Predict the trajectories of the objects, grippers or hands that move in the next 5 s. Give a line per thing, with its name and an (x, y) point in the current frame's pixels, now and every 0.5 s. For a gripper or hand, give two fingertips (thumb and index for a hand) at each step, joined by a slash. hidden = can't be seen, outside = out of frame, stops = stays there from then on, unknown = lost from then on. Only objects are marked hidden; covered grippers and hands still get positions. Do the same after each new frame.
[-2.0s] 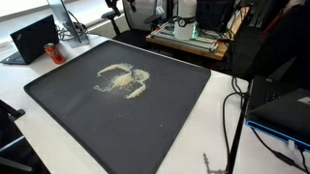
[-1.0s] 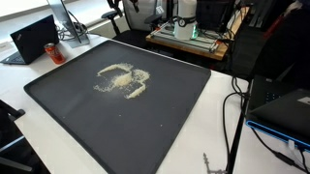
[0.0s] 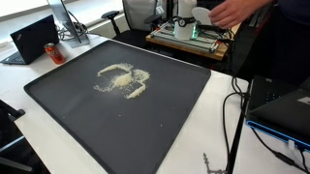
white plastic scraper: (206, 16) hidden hidden hidden hidden hidden (145, 8) (140, 22) (134, 37) (129, 54) (131, 66)
human hand: (209, 15)/(212, 20) (172, 1)/(173, 5) outside outside (195, 29)/(195, 34) (266, 58)/(268, 62) outside outside (284, 6)/(281, 12) (290, 9)/(287, 15) outside
gripper: (156, 2)/outside outside outside outside outside outside (147, 2)/(148, 2) (145, 5)/(146, 5) (137, 33)/(138, 33) (132, 54)/(132, 54) (135, 67)/(136, 67)

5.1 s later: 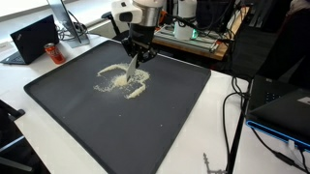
white plastic scraper: (132, 67) (138, 69) (148, 72) (147, 72) (131, 71) (109, 67) (96, 62) (95, 59) (101, 55) (104, 53) (106, 53)
gripper: (135, 67)/(136, 67) (141, 68)/(141, 69) (149, 70)/(150, 71) (150, 71)/(150, 71) (134, 68)/(135, 69) (114, 66)/(114, 67) (101, 63)/(101, 63) (100, 60)/(100, 60) (107, 54)/(107, 54) (109, 54)/(109, 54) (112, 54)/(112, 54)

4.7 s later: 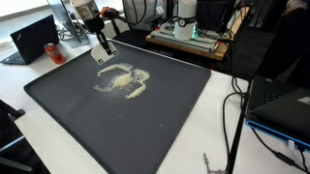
white plastic scraper: (105, 53) (106, 53) (107, 49) (106, 43) (107, 40) (109, 37) (117, 40) (115, 43) (109, 47) (105, 52) (105, 56)
gripper: (110, 54)/(110, 54) (112, 54)/(112, 54) (112, 52)/(112, 52) (110, 47)/(110, 47) (112, 46)/(111, 46) (113, 41)/(112, 41) (122, 46)/(122, 46) (121, 47)/(121, 47) (113, 52)/(113, 52) (108, 57)/(107, 58) (108, 62)/(108, 62)

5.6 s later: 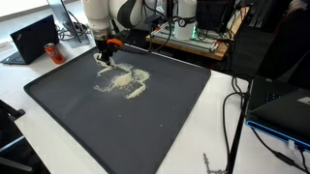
white plastic scraper: (105, 60) (105, 61) (104, 63) (102, 65) (100, 68) (98, 71) (93, 65) (92, 51) (92, 35) (92, 20) (89, 19)
gripper: (109, 64)/(108, 65) (110, 64)/(109, 64) (108, 66)/(108, 66) (106, 68)/(106, 69) (105, 72)/(105, 72) (103, 76)/(103, 76) (99, 71)/(99, 71) (96, 55)/(96, 55) (95, 36)/(95, 36) (99, 24)/(99, 25) (97, 23)/(97, 23)

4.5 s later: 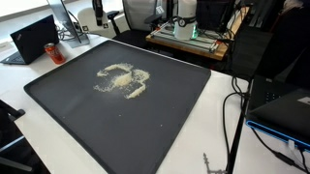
white plastic scraper: (93, 20) (89, 19) (85, 18) (85, 33) (88, 41) (90, 46) (91, 48) (92, 49) (92, 49) (88, 46) (85, 44)
gripper: (99, 25)/(99, 25) (97, 23)/(97, 23) (92, 23)/(92, 23) (92, 37)/(92, 38) (94, 45)/(94, 45) (95, 50)/(95, 50) (96, 52)/(96, 52) (97, 53)/(97, 53) (97, 52)/(96, 52) (93, 49)/(93, 49) (89, 48)/(89, 47)

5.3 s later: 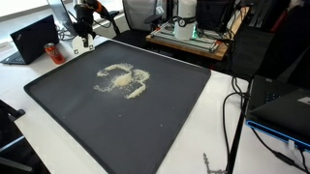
white plastic scraper: (83, 44) (78, 33) (79, 25) (84, 24) (89, 25) (98, 29) (109, 32) (117, 35) (125, 38) (132, 43) (136, 50)
gripper: (88, 48)/(88, 48) (82, 38)/(82, 38) (85, 30)/(85, 30) (91, 30)/(91, 30) (95, 32)/(96, 32) (103, 34)/(103, 35) (115, 35)/(116, 35) (122, 38)/(122, 38) (130, 40)/(130, 41) (135, 45)/(136, 46) (138, 51)/(138, 52)

